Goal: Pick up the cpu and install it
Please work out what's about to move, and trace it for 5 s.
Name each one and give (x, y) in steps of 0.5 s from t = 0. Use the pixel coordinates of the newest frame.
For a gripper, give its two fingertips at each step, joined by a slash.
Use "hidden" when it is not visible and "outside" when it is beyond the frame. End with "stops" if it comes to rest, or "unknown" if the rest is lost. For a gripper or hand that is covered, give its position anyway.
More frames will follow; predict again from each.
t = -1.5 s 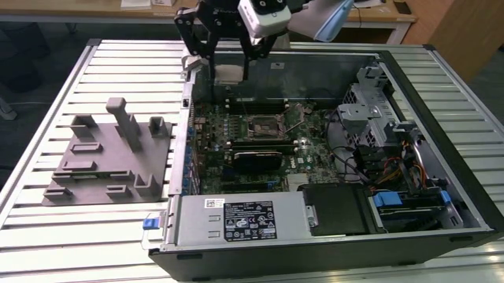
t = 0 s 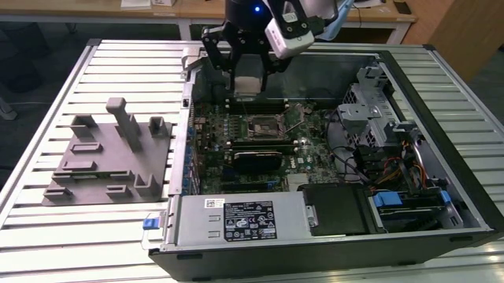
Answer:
silver square CPU: (247, 86) (251, 89) (255, 92) (259, 95) (263, 97) (266, 99) (267, 101) (268, 102) stops
gripper: (260, 88)/(234, 87) (263, 91)/(238, 90) (266, 94)/(241, 93) (270, 97)/(246, 96) (275, 100)/(251, 99) (277, 101)/(254, 100) (278, 102)/(255, 101) (280, 103)/(257, 102) (280, 105)/(257, 105) stops

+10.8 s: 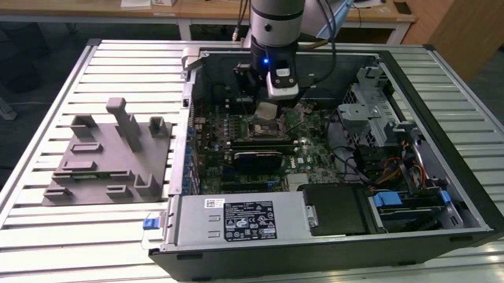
gripper: (277, 115)/(258, 109) (277, 116)/(258, 109) (277, 117)/(259, 109) (277, 118)/(260, 109) (276, 119)/(261, 109) (276, 120)/(261, 109) (275, 121)/(262, 109) (275, 122)/(263, 109) stops

